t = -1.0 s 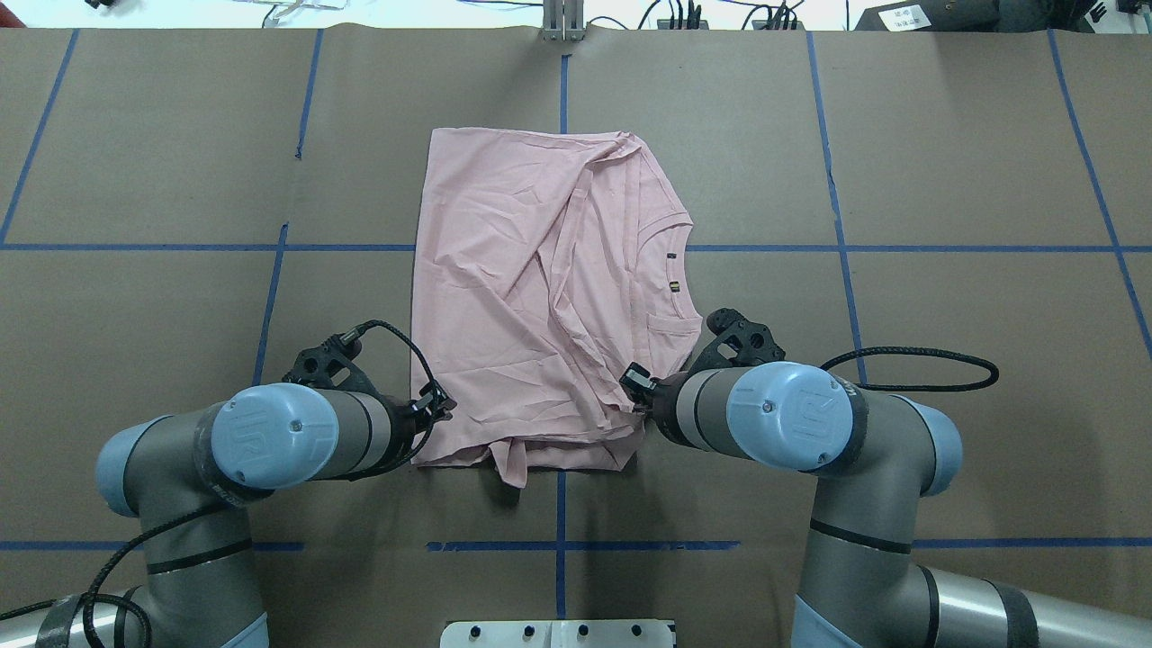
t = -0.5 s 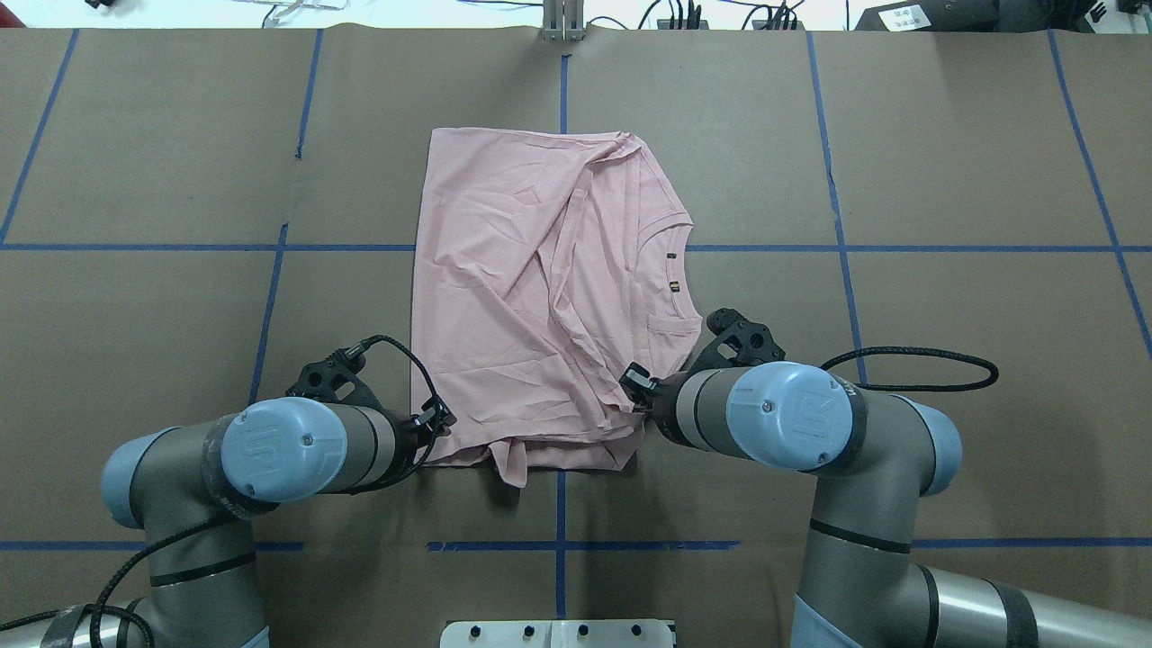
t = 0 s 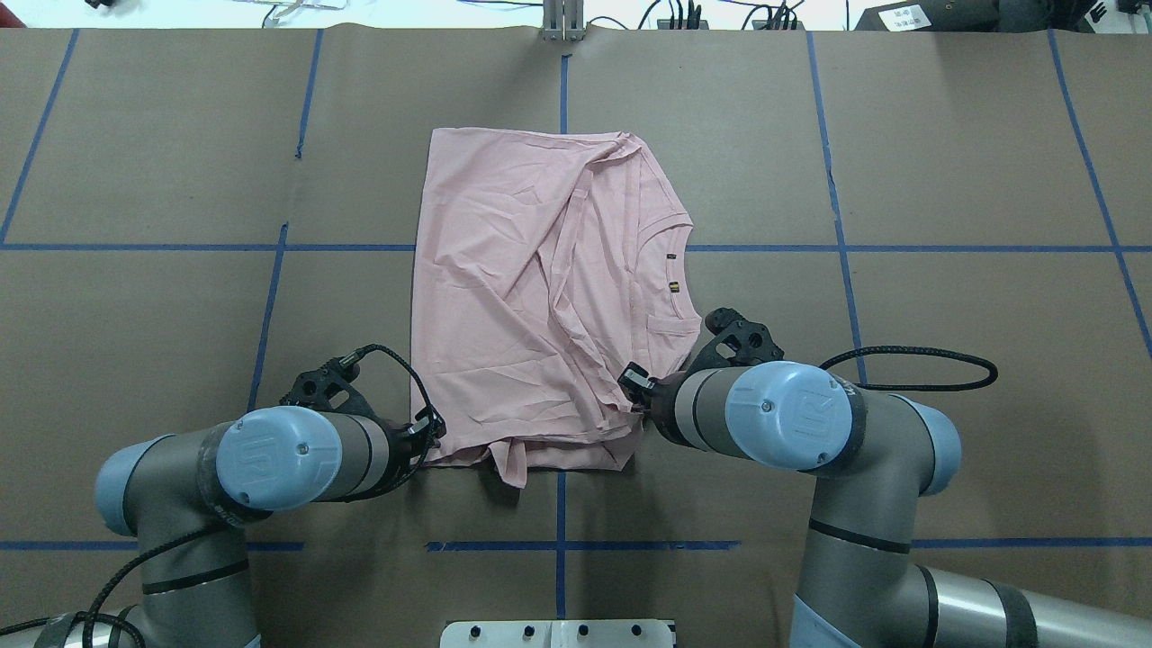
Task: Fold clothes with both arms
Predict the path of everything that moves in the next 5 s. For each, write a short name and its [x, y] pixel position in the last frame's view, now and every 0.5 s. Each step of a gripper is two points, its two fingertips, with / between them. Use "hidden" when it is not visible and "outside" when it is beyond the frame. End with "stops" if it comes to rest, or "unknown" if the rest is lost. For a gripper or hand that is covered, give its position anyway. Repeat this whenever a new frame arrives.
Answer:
pink t-shirt: [547, 301] [549, 305] [560, 331] [570, 314] [572, 282] [568, 275] [568, 266] stops
robot's left gripper: [407, 466]/[439, 440] [428, 455]/[429, 455] [440, 474]/[441, 473] [442, 328]/[443, 327] [438, 221]/[439, 220] [425, 171]/[427, 170] [360, 128]/[390, 117] [261, 127]/[293, 121] [4, 92]/[41, 100] outside outside
robot's right gripper: [637, 404]/[640, 406] [637, 405]/[640, 406] [663, 420]/[666, 422] [651, 268]/[653, 271] [642, 191]/[644, 193] [638, 168]/[649, 179] [674, 110]/[718, 139] [786, 88]/[842, 111] [1022, 73]/[1085, 80] outside outside

